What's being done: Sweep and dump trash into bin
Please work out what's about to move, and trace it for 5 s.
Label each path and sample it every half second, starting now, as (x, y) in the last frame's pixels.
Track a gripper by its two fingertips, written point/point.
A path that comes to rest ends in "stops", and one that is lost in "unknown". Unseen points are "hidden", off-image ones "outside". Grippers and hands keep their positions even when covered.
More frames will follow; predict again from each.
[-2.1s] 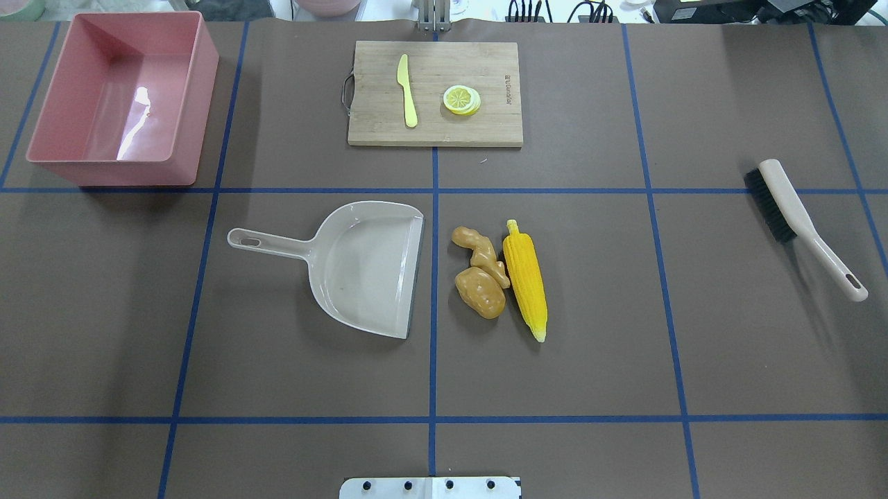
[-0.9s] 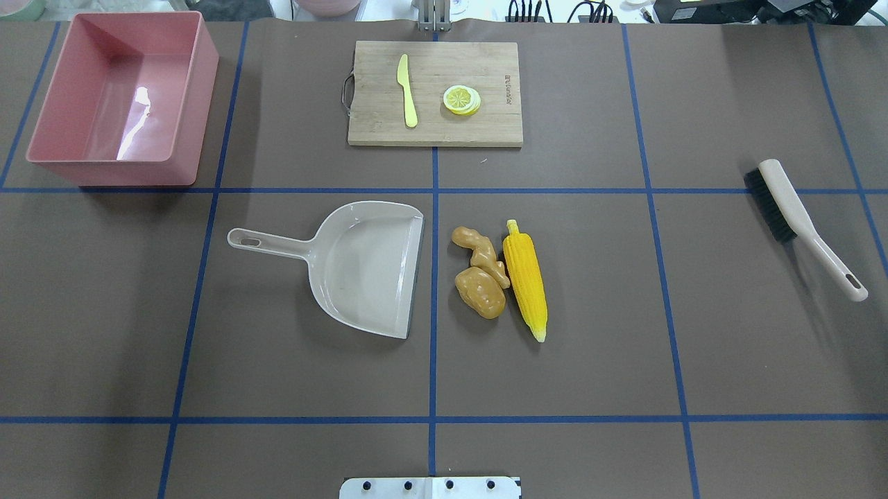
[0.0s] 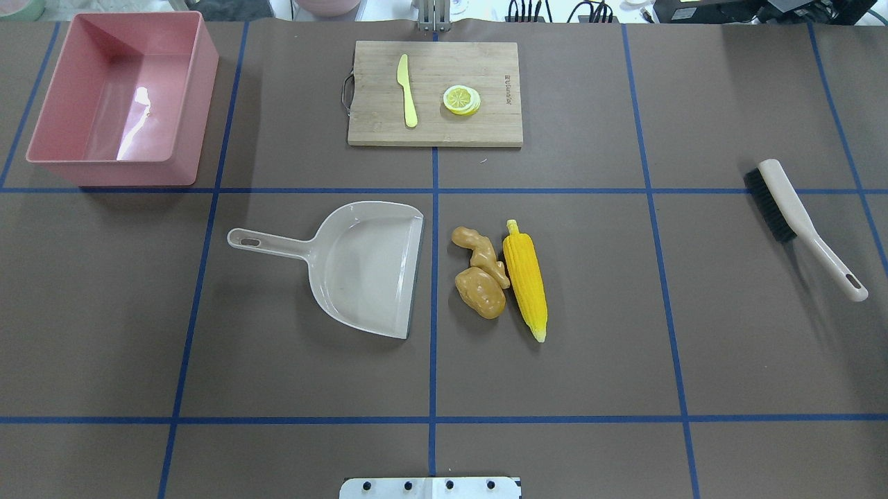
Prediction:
robot's left gripper: outside (11, 129)/(32, 166) (127, 137)/(134, 183) (207, 150)/(206, 201) (238, 176)/(237, 228) (247, 171)/(245, 225) (248, 178)/(239, 229) (269, 200)/(259, 248) (288, 213)/(278, 260) (299, 219)/(289, 266) (313, 231)/(303, 278)
robot's right gripper: outside outside outside outside (870, 272)/outside (841, 281)/outside (821, 291)/(868, 284) (816, 298)/(860, 288) (825, 300)/(855, 292) (835, 295)/(852, 290) (834, 290)/(848, 286)

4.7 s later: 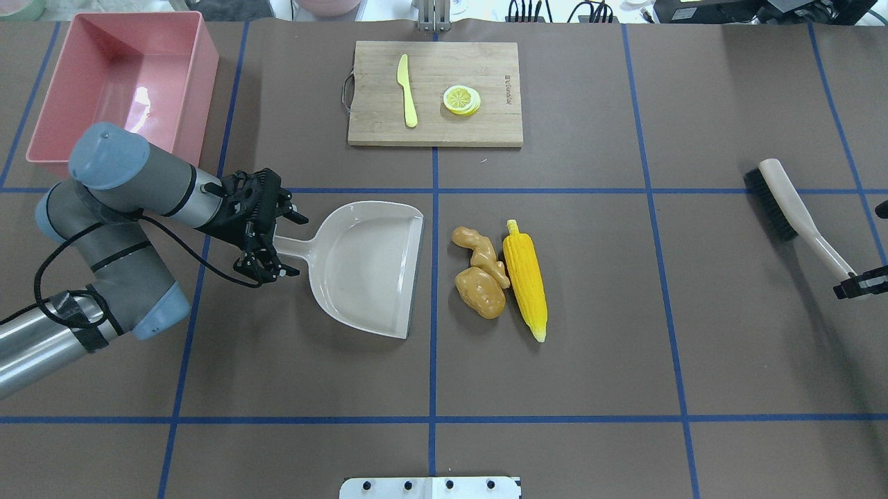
white brush with black bristles: (798, 222) (769, 224) (679, 269) (605, 306) (575, 332) (537, 342) (499, 346) (462, 345) (442, 348) (478, 329) (499, 298)
yellow corn cob: (526, 280) (526, 280) (526, 280) (526, 280) (524, 281) (500, 279) (468, 275) (435, 269) (426, 262) (436, 272) (438, 274)
brown potato: (480, 292) (480, 292) (480, 292) (480, 292) (480, 292) (461, 295) (430, 298) (379, 293) (342, 286) stops
ginger root: (481, 254) (481, 254) (481, 254) (481, 254) (481, 254) (469, 247) (446, 239) (427, 231) stops
robot's right gripper: (837, 293)/(850, 289) (815, 295)/(829, 290) (713, 357)/(728, 353) (615, 386)/(633, 385) (580, 411)/(597, 410) (557, 432)/(575, 430) (506, 428)/(524, 426) (469, 430)/(488, 428) (444, 433)/(463, 432) (488, 417)/(507, 415) (527, 377)/(546, 374)

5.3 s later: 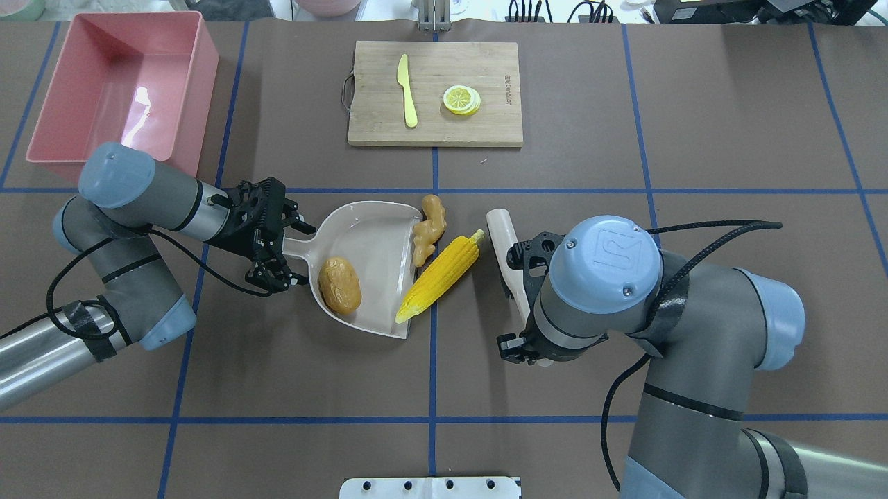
white brush with black bristles: (512, 279) (495, 256) (475, 234) (453, 236) (436, 253) (447, 258) (476, 270) (495, 301) (490, 349) (454, 348) (423, 341)
yellow corn cob: (440, 276) (437, 274) (440, 274) (441, 279) (418, 289) (415, 289) (425, 286) (427, 286) (427, 286) (398, 282) (375, 279)
ginger root: (429, 229) (429, 229) (427, 229) (417, 227) (395, 226) (393, 226) (398, 224) stops
robot's right gripper: (530, 359)/(547, 356) (512, 330)/(529, 326) (503, 308)/(518, 302) (483, 304)/(499, 298) (459, 330)/(475, 324) (483, 332)/(499, 325) (510, 346)/(527, 339) (525, 377)/(542, 370) (521, 428)/(539, 421) (487, 442)/(506, 435) (446, 422)/(465, 415)

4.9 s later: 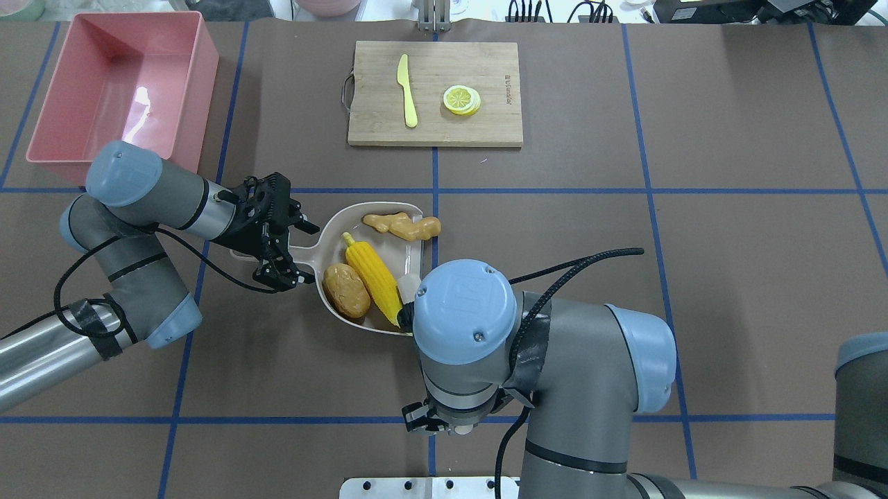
white brush with black bristles: (426, 347) (434, 315) (471, 276) (485, 259) (462, 258) (444, 257) (451, 250) (458, 242) (568, 214) (705, 191) (783, 201)
ginger root: (402, 226) (402, 226) (401, 226) (400, 227) (395, 229) (391, 232) (387, 237) (384, 242) (383, 243) (386, 241) (393, 235)
robot's right gripper: (452, 428)/(471, 421) (451, 395)/(470, 389) (503, 357)/(522, 351) (512, 325)/(530, 319) (494, 318)/(511, 312) (463, 334)/(481, 329) (442, 348)/(460, 343) (469, 322)/(487, 317) (603, 292)/(621, 285) (739, 264)/(758, 260) (869, 276)/outside

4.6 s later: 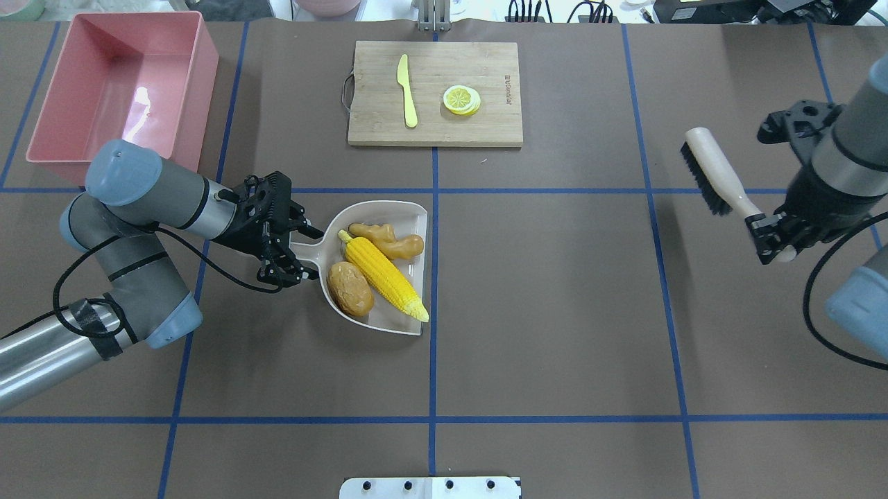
white dustpan: (361, 265) (361, 260) (362, 255) (361, 252) (363, 251) (361, 235) (357, 213) (326, 170) (295, 127) (189, 73) (76, 80)
white brush with black bristles: (728, 187) (794, 204) (860, 221) (856, 239) (837, 252) (833, 256) (833, 258) (848, 258) (864, 258) (858, 266) (852, 269)
yellow corn cob: (382, 276) (386, 266) (390, 256) (391, 252) (392, 250) (389, 238) (383, 222) (353, 177) (323, 132) (209, 67) (85, 81)
brown potato: (351, 290) (352, 284) (353, 278) (353, 274) (354, 272) (350, 259) (343, 242) (318, 201) (293, 161) (187, 100) (71, 113)
ginger root: (387, 241) (394, 234) (402, 227) (404, 222) (406, 221) (407, 203) (408, 178) (373, 133) (338, 89) (217, 20) (88, 40)
robot's left gripper: (320, 238)/(317, 276) (321, 243)/(319, 272) (321, 249)/(320, 266) (320, 248)/(319, 264) (321, 246)/(319, 263) (324, 243)/(323, 261) (309, 208)/(307, 228) (272, 155)/(273, 176) (245, 151)/(249, 167) (138, 99)/(146, 113) (25, 123)/(36, 134)
robot's right gripper: (762, 261)/(781, 258) (884, 282)/outside outside outside (880, 331)/outside (876, 332)/outside (875, 334)/outside outside outside outside (886, 349)/outside

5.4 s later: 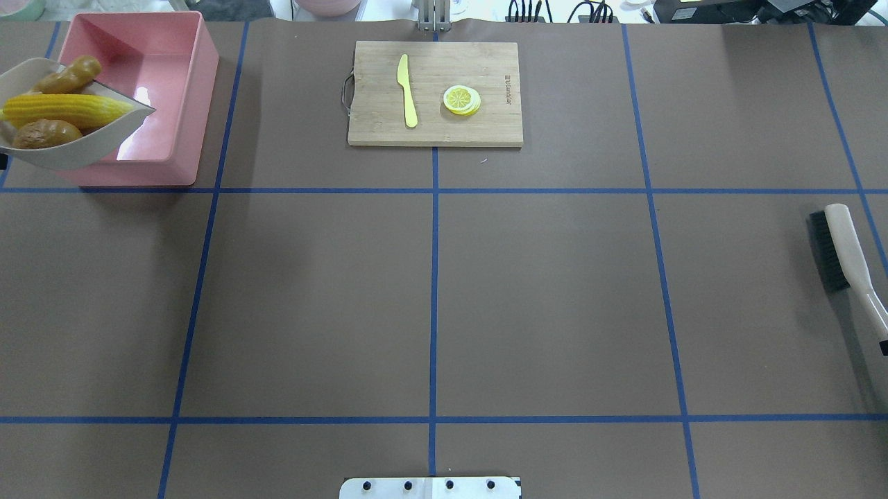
white dustpan: (55, 116) (65, 148) (76, 135) (78, 131) (80, 128) (88, 125) (134, 120) (196, 156) (235, 193) (277, 222) (319, 250)
yellow corn cob: (62, 111) (79, 119) (125, 125) (131, 124) (138, 124) (142, 125) hidden hidden (142, 129) stops
brown potato: (46, 136) (52, 143) (162, 108) (165, 97) (168, 86) (169, 79) hidden (169, 79) stops
ginger root: (67, 78) hidden (108, 133) (108, 130) (108, 127) (108, 125) hidden (108, 125) stops
robot's left gripper: outside/(12, 163) outside/(6, 187) (11, 167)/(20, 160) (11, 166)/(19, 159) (8, 163)/(13, 158) (8, 152)/(10, 152) (69, 134)/(71, 150) (149, 164)/(149, 184) (185, 173)/(180, 195) (236, 219)/(233, 238) (278, 242)/(275, 260)
robot's right gripper: (883, 349)/outside (873, 347)/outside (876, 345)/outside outside outside outside outside outside outside stops

